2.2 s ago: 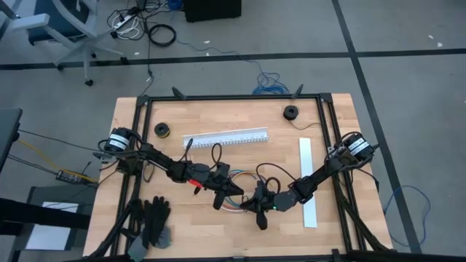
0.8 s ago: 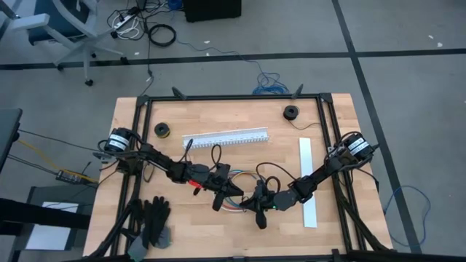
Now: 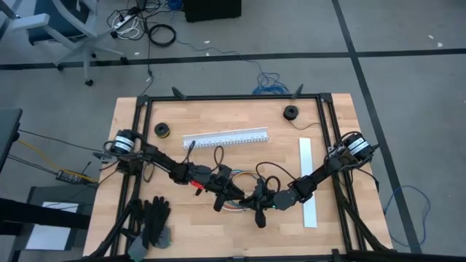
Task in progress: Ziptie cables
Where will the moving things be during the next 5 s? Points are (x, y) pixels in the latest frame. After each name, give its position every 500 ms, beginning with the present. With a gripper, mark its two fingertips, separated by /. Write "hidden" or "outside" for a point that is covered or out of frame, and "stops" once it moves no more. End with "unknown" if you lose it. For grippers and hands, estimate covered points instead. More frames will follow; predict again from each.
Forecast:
robot's left gripper: (244, 195)/(244, 197) (250, 199)/(249, 201) (249, 200)/(249, 200) (248, 202)/(248, 202) (251, 194)/(251, 194) (250, 194)/(250, 194) (243, 187)/(243, 187) (244, 182)/(244, 182) stops

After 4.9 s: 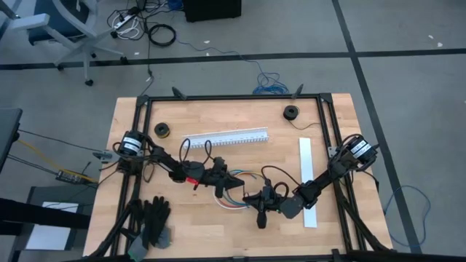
black zip tie: (245, 195) (245, 194) (245, 194) (245, 194) (245, 194) (245, 194) (245, 194) (246, 194) (249, 193) (250, 189) (247, 185)
robot's left gripper: (244, 183)/(244, 183) (244, 186)/(244, 186) (244, 186)/(244, 186) (244, 187)/(243, 187) (246, 189)/(246, 189) (245, 191)/(245, 191) (244, 190)/(244, 190) (244, 189)/(244, 189) (243, 192)/(243, 192) (236, 193)/(236, 193) (239, 194)/(239, 194)
robot's right gripper: (243, 199)/(243, 199) (242, 198)/(242, 198) (242, 197)/(242, 197) (242, 198)/(242, 198) (242, 198)/(242, 198) (242, 198)/(242, 198) (242, 199)/(242, 199) (242, 198)/(243, 197) (244, 196)/(244, 196) (253, 190)/(253, 190) (244, 187)/(244, 187)

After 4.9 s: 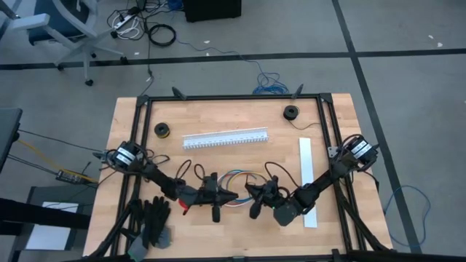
black zip tie: (248, 185) (246, 187) (245, 188) (246, 190) (247, 194) (245, 199) (242, 203) (237, 199) stops
robot's left gripper: (238, 195)/(238, 195) (241, 196)/(241, 198) (249, 195)/(250, 201) (252, 195)/(252, 197) (250, 201)/(250, 201) (242, 205)/(242, 205) (235, 208)/(235, 208) (236, 205)/(236, 205) stops
robot's right gripper: (245, 185)/(245, 185) (244, 185)/(244, 185) (242, 187)/(242, 187) (244, 193)/(244, 193) (244, 203)/(244, 202) (251, 200)/(252, 197) (249, 194)/(250, 193) (236, 192)/(236, 190) stops

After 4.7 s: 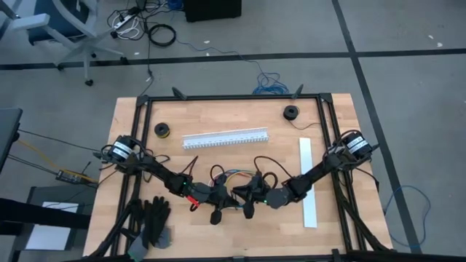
robot's right gripper: (232, 191)/(233, 190) (232, 195)/(232, 193) (231, 194)/(231, 193) (231, 191)/(231, 189) (230, 192)/(232, 188) (229, 196)/(230, 193) (230, 198)/(230, 197) stops

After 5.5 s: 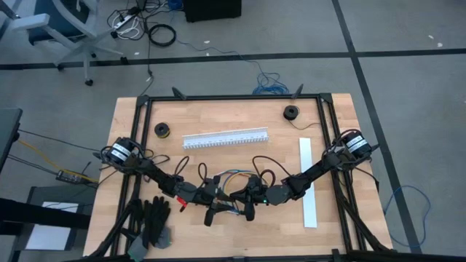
robot's right gripper: (230, 196)/(230, 196) (230, 196)/(230, 196) (229, 196)/(229, 196) (229, 196)/(229, 196) (229, 196)/(229, 196) (235, 186)/(235, 186) (249, 198)/(249, 198) (239, 203)/(240, 200) (237, 206)/(238, 202) (236, 205)/(236, 202) (235, 202)/(235, 202)

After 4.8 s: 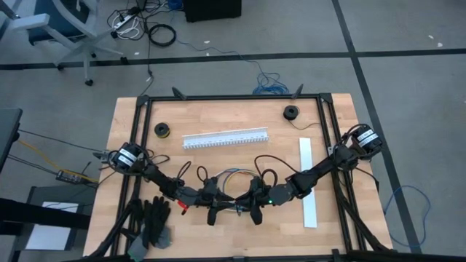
robot's right gripper: (235, 203)/(235, 201) (236, 199)/(236, 199) (235, 200)/(235, 200) (234, 199)/(234, 199) (235, 194)/(235, 194) (237, 202)/(238, 201) (237, 203)/(237, 200) (237, 199)/(238, 196) (236, 198)/(236, 197) (235, 194)/(235, 194) (238, 194)/(238, 194)

